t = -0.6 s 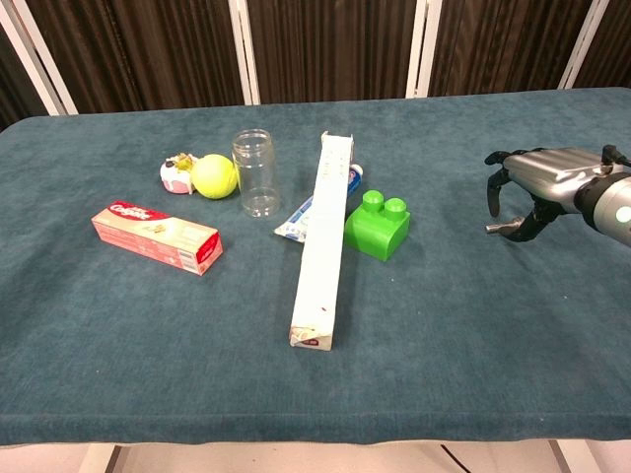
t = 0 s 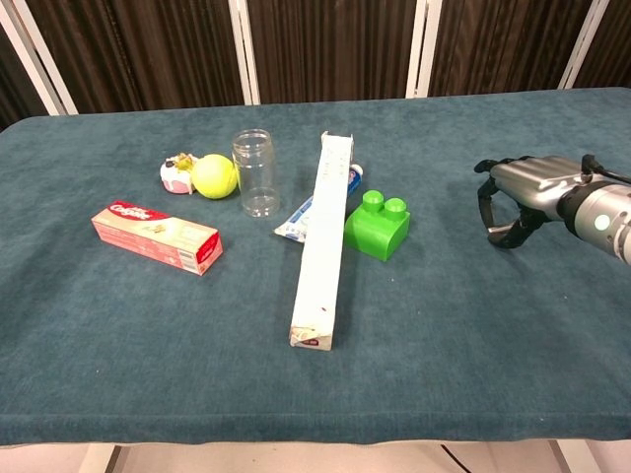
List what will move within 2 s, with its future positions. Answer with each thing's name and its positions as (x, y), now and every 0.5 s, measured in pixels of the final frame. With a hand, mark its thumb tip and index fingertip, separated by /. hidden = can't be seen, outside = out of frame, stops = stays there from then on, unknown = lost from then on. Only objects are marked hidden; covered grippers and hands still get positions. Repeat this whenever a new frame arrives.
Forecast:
small metal bolt: (506, 228) (507, 224) (520, 215) (528, 213) (527, 211)
five-fingered robot hand: (491, 238)/(490, 226) (496, 230)/(495, 217) (521, 214)/(519, 201) (537, 207)/(532, 190) (540, 205)/(527, 179)

